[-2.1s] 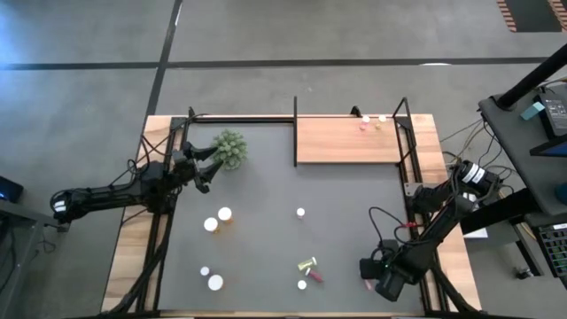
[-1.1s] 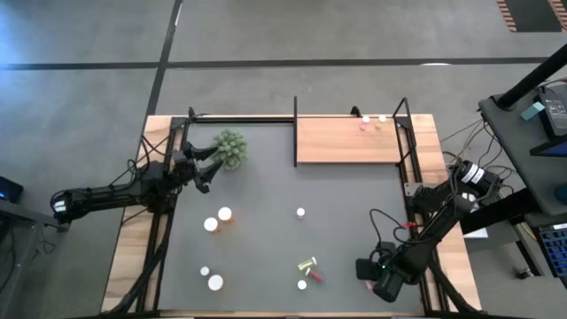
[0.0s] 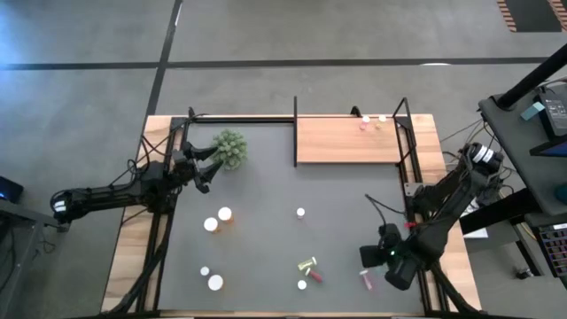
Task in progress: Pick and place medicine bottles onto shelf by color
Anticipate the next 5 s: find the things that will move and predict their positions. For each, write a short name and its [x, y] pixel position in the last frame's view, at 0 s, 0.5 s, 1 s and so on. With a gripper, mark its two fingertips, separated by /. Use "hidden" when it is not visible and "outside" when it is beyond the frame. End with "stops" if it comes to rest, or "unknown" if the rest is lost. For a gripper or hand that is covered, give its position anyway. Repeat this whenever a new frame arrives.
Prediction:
blue medicine bottle with white cap: hidden [349, 233] [347, 204] [345, 175] [341, 148] [330, 124] [305, 109] [278, 106] [266, 108] stops
robot's left gripper: [220, 150]/[225, 162] [217, 146]/[221, 157] [207, 138]/[208, 148] [199, 132]/[200, 142] [199, 127]/[197, 134] [218, 116]/[218, 122] [252, 107]/[248, 111] [258, 109]/[250, 112] [264, 111]/[256, 115] stops
robot's right gripper: [369, 255]/[375, 255] [346, 227]/[348, 226] [336, 206]/[339, 205] [336, 172]/[340, 171] [341, 136]/[346, 136] [336, 113]/[339, 113] [300, 101]/[302, 99] [275, 101]/[278, 97] [264, 103]/[267, 99] stops

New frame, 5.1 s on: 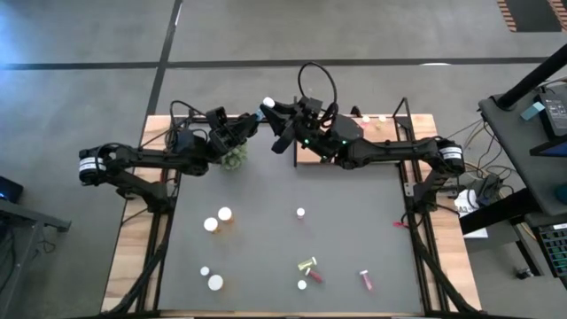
blue medicine bottle with white cap: [263, 109] [263, 109] [264, 108] [269, 110] [283, 144] [283, 146] [283, 147] [283, 147] [290, 146] hidden hidden
robot's left gripper: [263, 112]/[257, 115] [261, 112]/[258, 114] [261, 112]/[259, 113] [267, 115]/[265, 116] [279, 143]/[276, 145] [279, 147]/[276, 149] [279, 147]/[276, 149] [279, 147]/[276, 149] [280, 143]/[275, 147] stops
robot's right gripper: [264, 102]/[267, 98] [263, 103]/[267, 99] [260, 108]/[265, 102] [290, 126]/[297, 115] [307, 156]/[307, 141] [288, 155]/[288, 139] [287, 153]/[288, 141] [287, 151]/[287, 143] [290, 151]/[291, 143] [331, 139]/[334, 133] [343, 126]/[347, 122]

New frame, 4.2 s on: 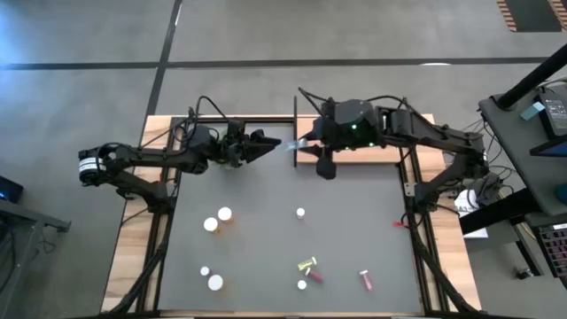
blue medicine bottle with white cap: [295, 144] hidden hidden hidden hidden hidden hidden hidden hidden hidden [348, 122]
robot's left gripper: [281, 141]/[275, 145] [283, 144]/[278, 147] [283, 146]/[279, 149] [283, 145]/[279, 149] [283, 141]/[279, 145] [283, 140]/[279, 143] [283, 140]/[279, 143] [283, 139]/[279, 143] [283, 139]/[279, 143] [283, 141]/[279, 145] [277, 156]/[269, 161]
robot's right gripper: [302, 146]/[303, 139] [337, 131]/[342, 127] [345, 125]/[349, 121] [348, 120]/[351, 116] [349, 122]/[352, 118] [350, 125]/[353, 121] [348, 124]/[351, 120] [347, 125]/[351, 119] [352, 117]/[358, 109] [350, 148]/[355, 142] [320, 192]/[325, 182]

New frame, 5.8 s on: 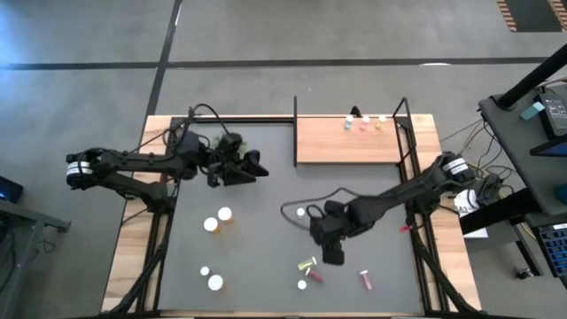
yellow-green medicine bottle with white cap: [307, 263] [307, 263] [307, 263] [307, 263] [307, 263] [307, 263] [310, 257] [319, 234] [303, 190] [290, 190] hidden
robot's left gripper: [268, 174]/[257, 179] [263, 179]/[252, 184] [265, 173]/[254, 178] [265, 172]/[255, 177] [266, 172]/[255, 177] [266, 172]/[255, 177] [266, 173]/[255, 177] [272, 182]/[265, 188] [284, 183]/[277, 187] [285, 183]/[278, 187] [287, 188]/[283, 190]
robot's right gripper: [323, 247]/[323, 234] [321, 261]/[319, 248] [317, 268]/[314, 255] [312, 266]/[310, 252] [309, 268]/[307, 255] [309, 266]/[307, 256] [309, 264]/[308, 257] [322, 237]/[322, 230] [302, 193]/[305, 186] [290, 191]/[292, 184] [291, 188]/[293, 181]

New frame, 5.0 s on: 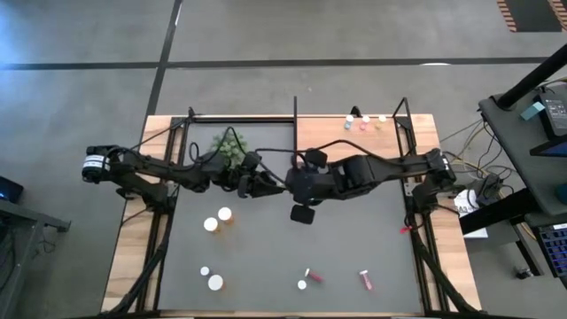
robot's right gripper: [291, 188]/[293, 181] [291, 188]/[293, 181] [299, 195]/[302, 189] [297, 203]/[300, 196] [296, 203]/[298, 196] [292, 203]/[295, 197] [291, 203]/[294, 197] [289, 202]/[292, 196] [289, 203]/[292, 197] [288, 205]/[293, 194] [297, 202]/[303, 187]

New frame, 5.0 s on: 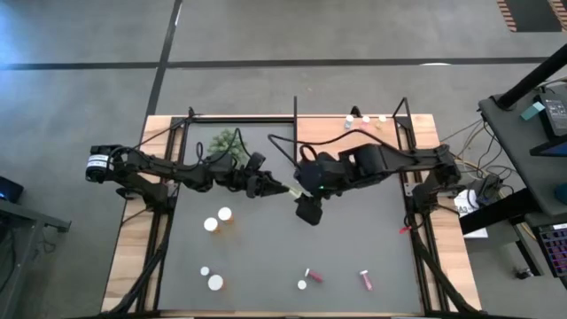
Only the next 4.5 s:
yellow-green medicine bottle with white cap: [293, 191] [292, 179] [291, 171] [291, 170] [291, 170] [302, 170] [318, 171] hidden hidden hidden
robot's left gripper: [290, 187]/[289, 188] [289, 169]/[287, 170] [289, 168]/[286, 169] [288, 166]/[284, 168] [287, 166]/[284, 168] [289, 166]/[284, 168] [294, 169]/[289, 172] [291, 170]/[285, 174] [289, 157]/[284, 160] [287, 140]/[284, 142]
robot's right gripper: [297, 202]/[303, 187] [297, 185]/[302, 168] [289, 183]/[294, 166] [290, 177]/[295, 161] [291, 173]/[294, 165] [294, 173]/[297, 165] [321, 169]/[325, 163] [329, 141]/[335, 137] [347, 110]/[352, 106] [347, 99]/[352, 96]

